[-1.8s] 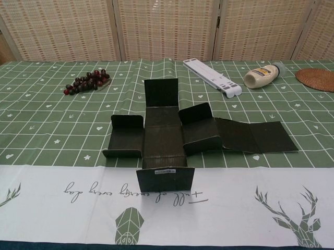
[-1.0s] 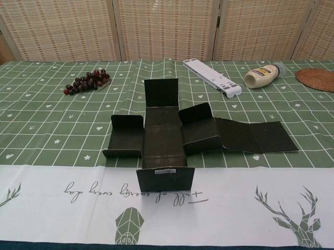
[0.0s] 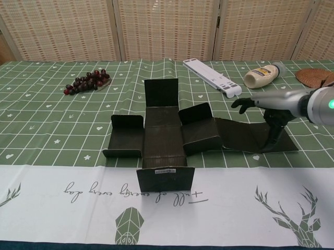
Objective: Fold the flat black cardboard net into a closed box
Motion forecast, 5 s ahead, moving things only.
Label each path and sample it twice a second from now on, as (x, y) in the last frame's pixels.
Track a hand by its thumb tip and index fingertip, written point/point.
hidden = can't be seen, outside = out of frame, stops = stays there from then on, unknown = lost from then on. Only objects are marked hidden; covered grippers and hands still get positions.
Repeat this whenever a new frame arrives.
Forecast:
black cardboard box: (183, 136) (181, 134) (178, 131) (172, 123) (172, 122) (173, 122) (176, 124) (180, 128) (182, 134) (181, 141) (181, 146)
left robot hand: outside outside outside (48, 121)/(73, 73) (74, 129)/(100, 79) (91, 135)/(118, 86) (111, 138)/(136, 83) (130, 141)/(150, 83) (145, 147)/(161, 89) (150, 157)/(162, 103) (152, 166)/(162, 114)
right robot hand: (260, 151)/(232, 106) (248, 149)/(222, 109) (237, 144)/(211, 108) (229, 131)/(202, 93) (230, 130)/(203, 90) (230, 129)/(202, 89) (227, 129)/(198, 90) (226, 126)/(191, 92) (227, 123)/(184, 94) (226, 123)/(177, 100) (222, 122)/(170, 103)

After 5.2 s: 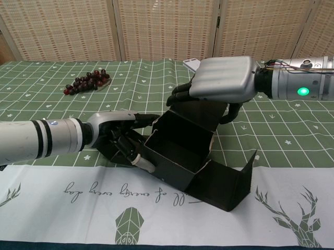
black cardboard box: (181, 147) (179, 149) (176, 147) (167, 131) (144, 101) (120, 78) (116, 75) (112, 89) (120, 103) (124, 105) (127, 107)
left robot hand: (154, 170)/(161, 118) (157, 174)/(158, 126) (157, 172)/(155, 127) (147, 155)/(144, 115) (125, 123)/(120, 93) (101, 93)/(96, 73) (96, 90)/(93, 67) (94, 108)/(93, 76) (102, 124)/(102, 85) (106, 132)/(106, 92) (105, 137)/(109, 97)
right robot hand: (220, 122)/(167, 105) (215, 123)/(160, 103) (208, 120)/(154, 94) (218, 102)/(173, 65) (251, 76)/(216, 19) (265, 87)/(242, 19) (215, 98)/(194, 12) (191, 95)/(154, 6) (177, 96)/(131, 18) (177, 98)/(130, 23) (180, 107)/(130, 33)

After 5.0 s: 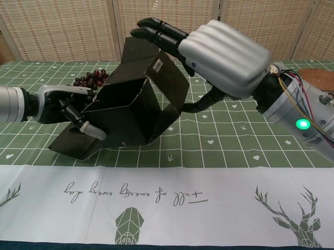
black cardboard box: (127, 107) (132, 115) (133, 120) (134, 124) (135, 131) (137, 136) (138, 138) (140, 139) (142, 141) (145, 142) (149, 142)
left robot hand: (105, 137)/(109, 97) (106, 140)/(113, 100) (107, 145)/(115, 105) (111, 153)/(120, 110) (115, 163)/(125, 118) (120, 170)/(129, 124) (122, 173)/(131, 126) (123, 173)/(133, 126) (125, 175)/(135, 128) (127, 175)/(136, 129) (128, 171)/(141, 123)
right robot hand: (180, 107)/(130, 33) (185, 117)/(135, 49) (181, 128)/(126, 68) (173, 135)/(118, 82) (169, 142)/(117, 97) (166, 147)/(123, 114) (168, 150)/(136, 125) (172, 154)/(142, 139) (172, 162)/(149, 149) (174, 161)/(155, 148) (190, 148)/(151, 129)

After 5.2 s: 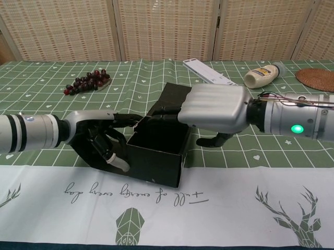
black cardboard box: (151, 142) (153, 142) (147, 141) (128, 139) (128, 139) (124, 139) (116, 134) (157, 86) (169, 65) (168, 64) (160, 81)
left robot hand: (128, 169)/(143, 119) (104, 150)/(124, 98) (79, 140)/(102, 85) (70, 141)/(96, 87) (71, 143)/(95, 88) (68, 141)/(91, 85) (57, 122)/(73, 68) (44, 87)/(41, 20) (68, 76)/(53, 4) (102, 73)/(86, 0) (125, 80)/(125, 3)
right robot hand: (197, 142)/(149, 120) (223, 136)/(180, 106) (221, 145)/(187, 122) (184, 136)/(158, 108) (190, 154)/(166, 106) (165, 161)/(153, 113) (147, 159)/(144, 110) (183, 112)/(192, 75) (193, 96)/(209, 65) (186, 99)/(204, 68) (171, 117)/(185, 79)

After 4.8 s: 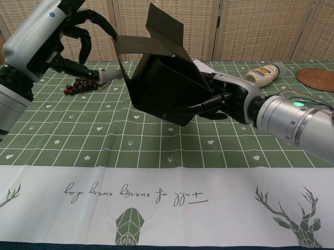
black cardboard box: (163, 74) (156, 91) (153, 105) (153, 114) (152, 119) (151, 127) (151, 129) (152, 130) stops
left robot hand: (122, 74)/(115, 0) (129, 90)/(141, 7) (130, 109)/(146, 67) (129, 123)/(144, 93) (127, 133)/(140, 104) (131, 142)/(145, 118) (130, 151)/(143, 130) (127, 159)/(137, 136) (130, 158)/(140, 136) (131, 158)/(141, 136) (131, 160)/(144, 134)
right robot hand: (175, 111)/(190, 76) (165, 126)/(176, 84) (162, 137)/(168, 95) (163, 145)/(168, 103) (163, 151)/(166, 108) (163, 157)/(166, 112) (164, 161)/(166, 115) (166, 161)/(167, 116) stops

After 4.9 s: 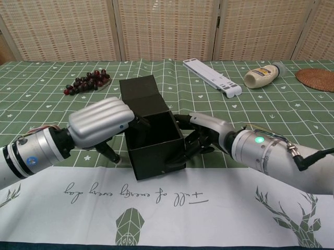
black cardboard box: (153, 133) (158, 126) (160, 118) (159, 120) (158, 124) (158, 124) (158, 124) (158, 124) (153, 115) (150, 107) (158, 103)
left robot hand: (131, 161)/(145, 135) (125, 153)/(141, 124) (106, 135)/(128, 92) (91, 127)/(112, 72) (81, 133)/(102, 76) (94, 153)/(112, 100) (124, 157)/(133, 110) (144, 155)/(144, 113) (140, 146)/(138, 103) (131, 143)/(133, 93) (132, 154)/(138, 98)
right robot hand: (166, 165)/(168, 118) (170, 156)/(174, 112) (171, 149)/(176, 106) (175, 154)/(179, 107) (194, 121)/(194, 77) (220, 71)/(220, 31) (232, 65)/(231, 25) (241, 71)/(238, 31) (235, 94)/(233, 57) (203, 105)/(205, 72) (173, 88)/(176, 54)

